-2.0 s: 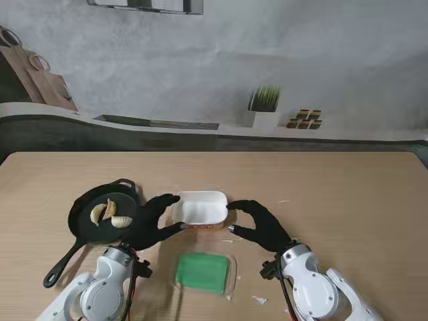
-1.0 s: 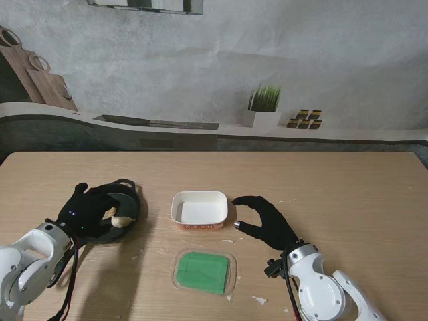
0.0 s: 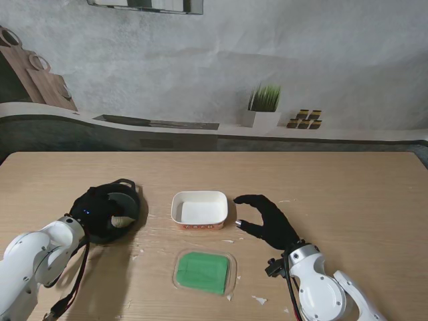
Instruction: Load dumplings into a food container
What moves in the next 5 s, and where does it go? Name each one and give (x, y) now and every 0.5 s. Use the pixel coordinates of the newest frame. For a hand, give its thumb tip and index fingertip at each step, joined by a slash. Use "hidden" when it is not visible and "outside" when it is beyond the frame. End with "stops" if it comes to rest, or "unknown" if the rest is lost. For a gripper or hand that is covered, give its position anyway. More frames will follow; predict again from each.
pale dumpling: (121, 221) (122, 221) (122, 215) (119, 204) (162, 192) (185, 211) (188, 216) stops
left hand: (112, 227)/(122, 211) (118, 227)/(125, 212) (120, 223)/(124, 208) (117, 212)/(121, 198) (158, 197)/(161, 186) (179, 207)/(183, 200) (161, 208)/(163, 183) (123, 213)/(121, 189) (114, 215)/(110, 195) (114, 216)/(111, 198) (116, 216)/(113, 199)

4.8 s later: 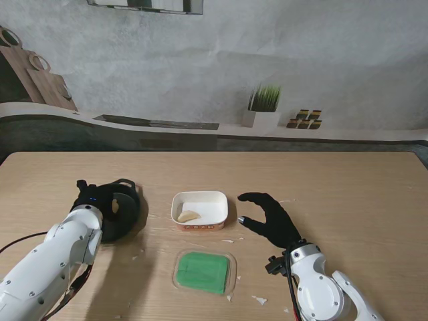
pale dumpling: (113, 208) (113, 208) (114, 208) (116, 208) (119, 208) (121, 206) (119, 203) (152, 188) (180, 198) (201, 215) (202, 219)
left hand: (115, 217)/(112, 199) (117, 216)/(114, 199) (118, 215)/(115, 200) (118, 216)/(118, 201) (120, 215)/(121, 202) (122, 213)/(124, 199) (117, 211)/(123, 196) (150, 196)/(151, 182) (179, 203)/(179, 192) (196, 215)/(198, 202) (158, 211)/(153, 184)

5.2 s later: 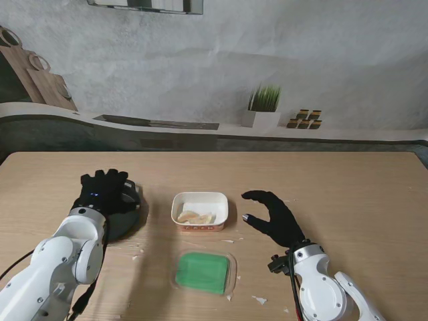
pale dumpling: hidden (94, 217) (94, 217) hidden hidden hidden hidden hidden hidden (158, 194) (196, 200)
left hand: (136, 206)/(126, 175) (98, 221)/(91, 203) (101, 219)/(96, 207) (103, 221)/(100, 207) (104, 222)/(103, 208) (107, 222)/(107, 209) (107, 221)/(107, 208) (109, 217)/(110, 204) (112, 210)/(115, 198) (155, 201)/(162, 190) (194, 205)/(200, 194)

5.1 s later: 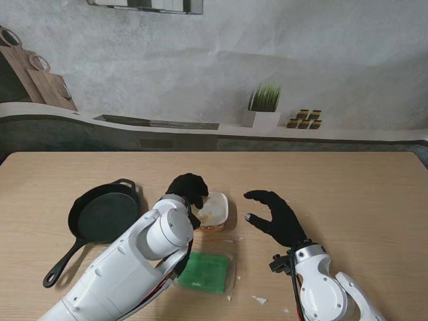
pale dumpling: (203, 201) (209, 209) stops
left hand: (200, 206)/(206, 195) (211, 207)/(212, 196) (205, 193)/(205, 177) (160, 245)/(157, 235) (158, 270)/(151, 260) (161, 267)/(152, 261) (165, 265)/(153, 260) (169, 268)/(157, 263) (173, 270)/(163, 263) (175, 271)/(167, 264) (175, 271)/(167, 264)
right hand: (245, 216)/(244, 195) (246, 216)/(245, 195) (244, 217)/(243, 196) (241, 241)/(243, 222) (237, 283)/(247, 269) (231, 284)/(244, 270) (229, 280)/(243, 268) (225, 278)/(239, 268) (221, 276)/(236, 267) (219, 274)/(233, 267) (217, 271)/(229, 261)

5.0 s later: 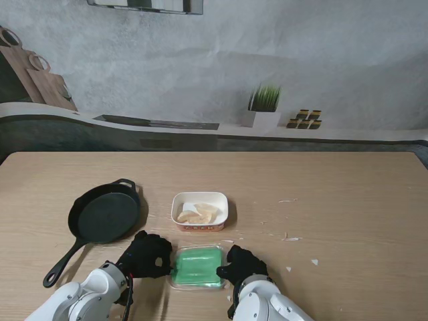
green and clear lid: (198, 267) (198, 267) (201, 265) (207, 253) (195, 232) (188, 212) (192, 200) (194, 202) (195, 203) (198, 202) (200, 204)
left hand: (175, 271)/(167, 264) (175, 271)/(167, 264) (166, 266)/(165, 251) (156, 238)/(153, 218) (151, 229)/(146, 210) (151, 225)/(145, 205) (156, 224)/(148, 205) stops
right hand: (217, 271)/(229, 261) (213, 275)/(226, 263) (219, 268)/(230, 259) (217, 253)/(225, 245) (205, 233)/(214, 225) (197, 212)/(206, 206) (200, 200)/(209, 195) (202, 202)/(211, 196) (206, 203)/(215, 197) (212, 205)/(221, 198) (214, 209)/(225, 200)

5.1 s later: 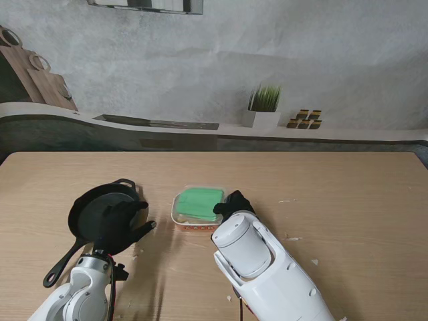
left hand: (155, 223)/(147, 205) (154, 223)/(146, 204) (152, 222)/(144, 203) (160, 206)/(156, 199) (167, 205)/(162, 199) (173, 209)/(165, 205) (176, 213)/(166, 208) (173, 212)/(170, 202) (174, 210)/(177, 193) (175, 212)/(177, 196) (175, 212)/(175, 196)
right hand: (214, 209)/(226, 200) (218, 210)/(228, 199) (221, 211)/(231, 197) (227, 219)/(229, 203) (220, 223)/(219, 205) (218, 220)/(217, 203) (218, 218)/(216, 202) (220, 216)/(219, 201) (221, 215)/(219, 199) stops

